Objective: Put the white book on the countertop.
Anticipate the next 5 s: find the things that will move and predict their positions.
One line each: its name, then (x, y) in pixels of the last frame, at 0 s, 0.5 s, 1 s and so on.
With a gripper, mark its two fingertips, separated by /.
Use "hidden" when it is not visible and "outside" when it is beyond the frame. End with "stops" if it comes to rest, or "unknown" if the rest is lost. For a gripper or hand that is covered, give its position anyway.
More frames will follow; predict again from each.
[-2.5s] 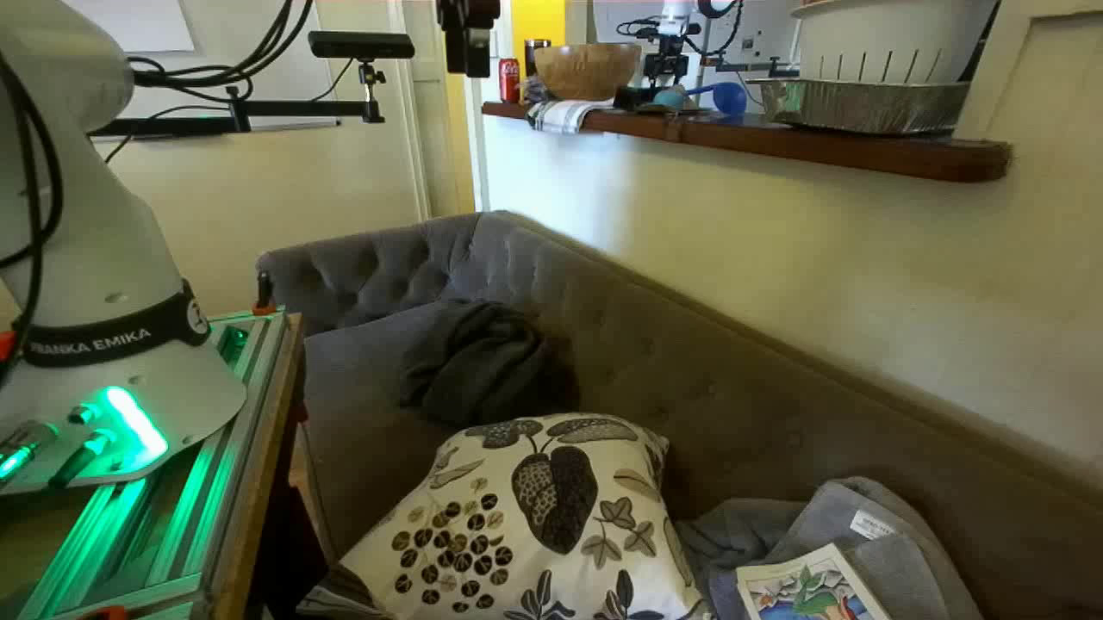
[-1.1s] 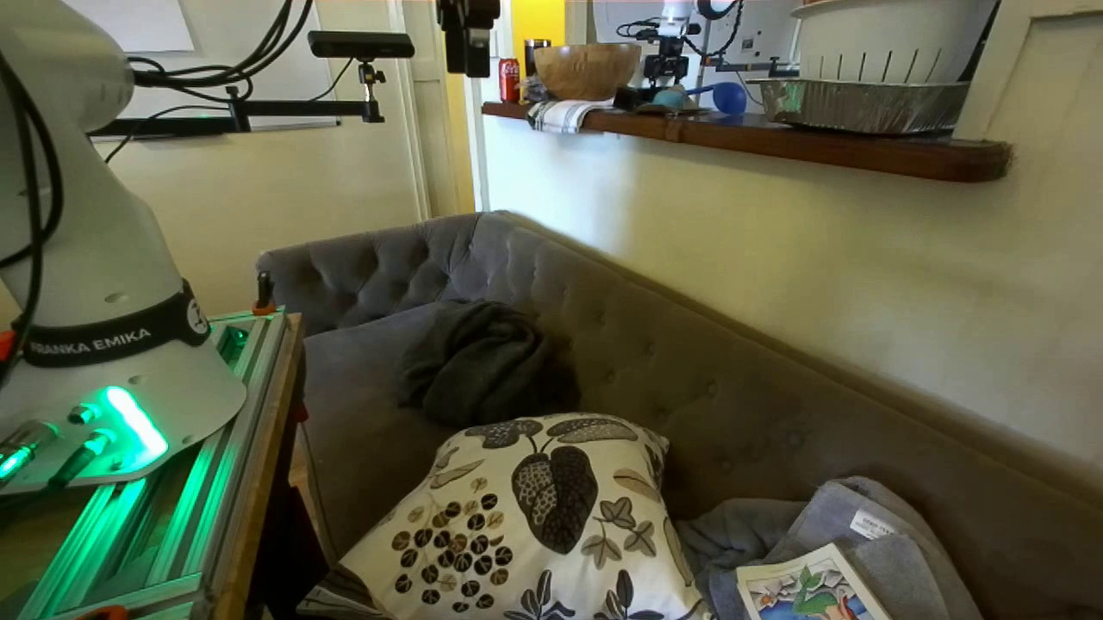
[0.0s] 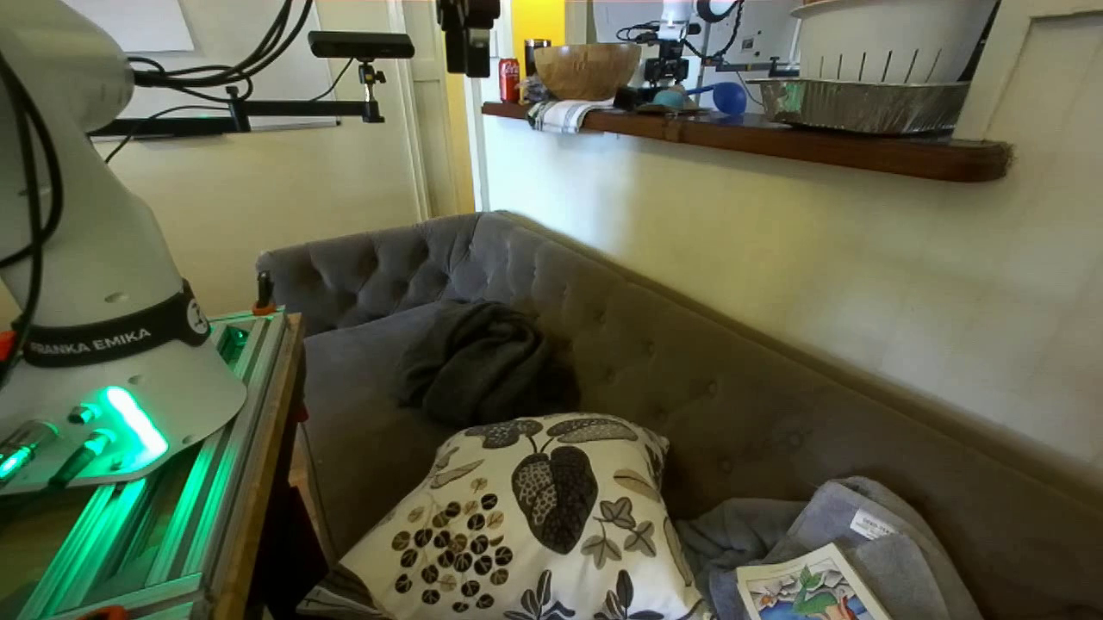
gripper: (481, 74)/(462, 72) (481, 76)/(462, 74) (554, 167)/(512, 140) (725, 250)/(628, 213) (764, 264)/(661, 228) (829, 332)/(718, 297) (913, 452)/(797, 409) (944, 535)/(831, 487) (949, 583)/(838, 531) (943, 607)/(834, 556) outside/(849, 604)

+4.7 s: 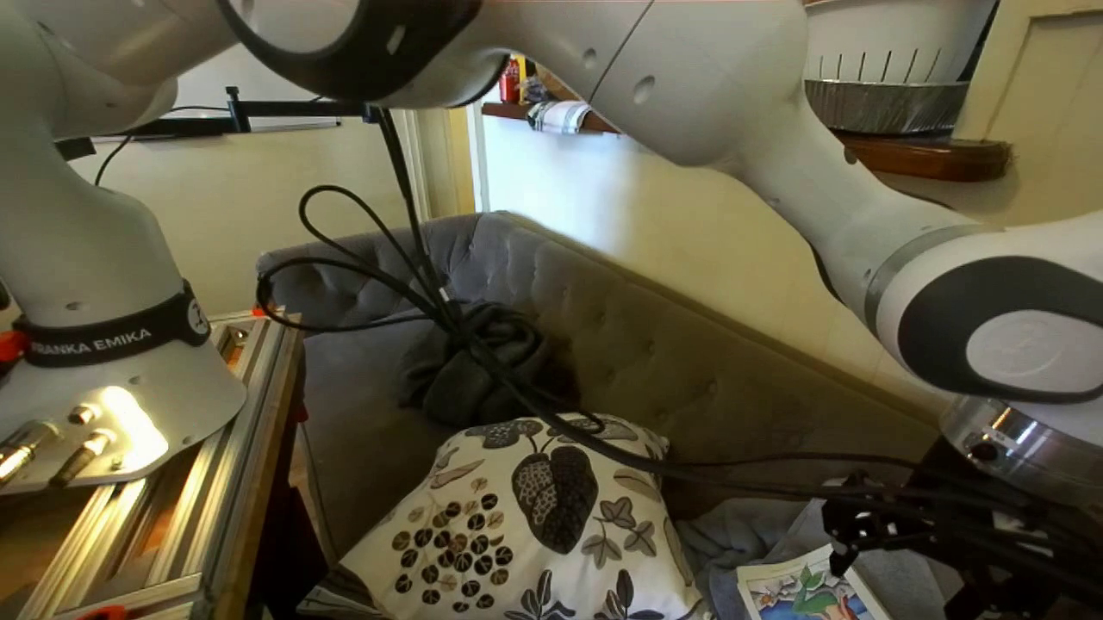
white paperback book: (813, 611) (813, 611) (813, 611) (813, 611) (810, 612) (808, 613) (804, 612) (801, 612) (791, 586) (767, 490) (737, 290)
gripper: outside/(840, 572) outside outside outside outside outside outside outside outside (790, 507)/(771, 490) (760, 288)/(747, 271)

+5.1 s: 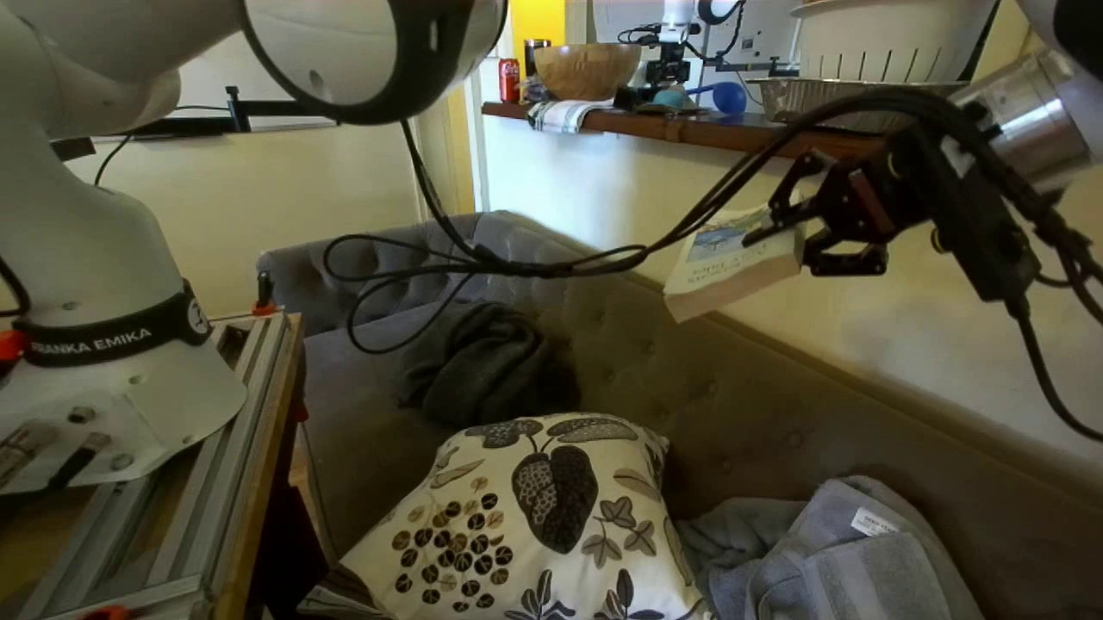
white paperback book: (733, 262) (719, 165) (677, 139) (628, 124) (608, 101) (621, 81) (636, 84) (642, 96) (662, 96) (686, 97) (701, 102)
gripper: (759, 269)/(746, 251) (740, 171)/(732, 153) (698, 147)/(691, 130) (644, 132)/(638, 117) (627, 104)/(622, 90) (648, 79)/(645, 64) (651, 91)/(648, 76) (652, 101)/(649, 87) (666, 82)/(665, 67) (690, 77)/(691, 62) (697, 97)/(699, 83)

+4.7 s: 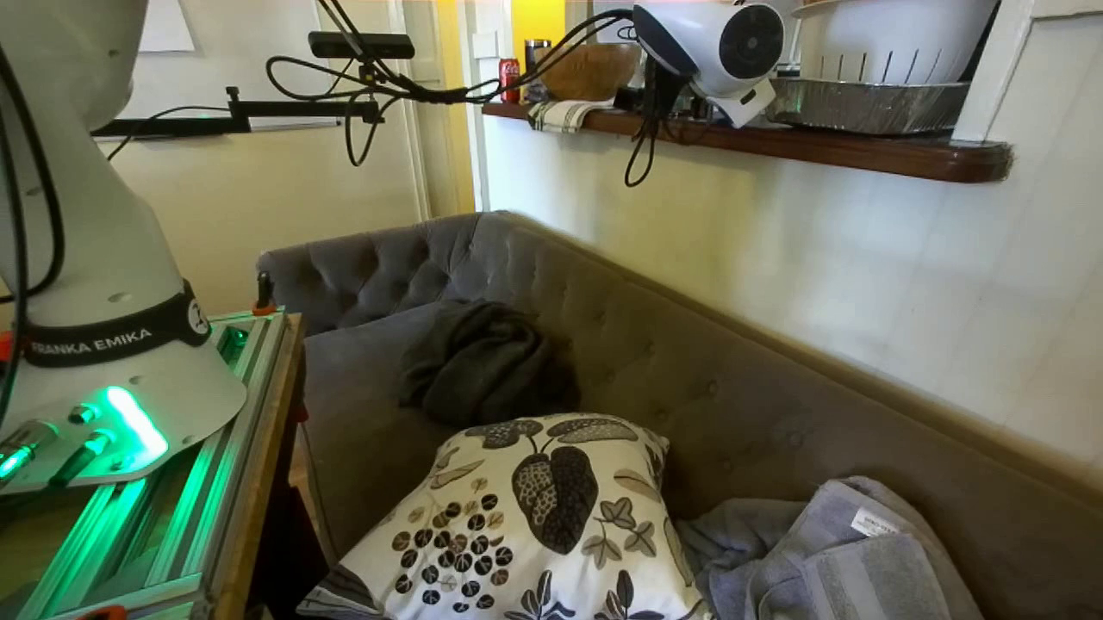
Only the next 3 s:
gripper: (694, 89)/(696, 75) (697, 102)/(699, 88) (692, 115)/(696, 82) (690, 117)/(697, 70) (683, 123)/(691, 81) (626, 91)/(631, 53) (575, 52)/(585, 35)

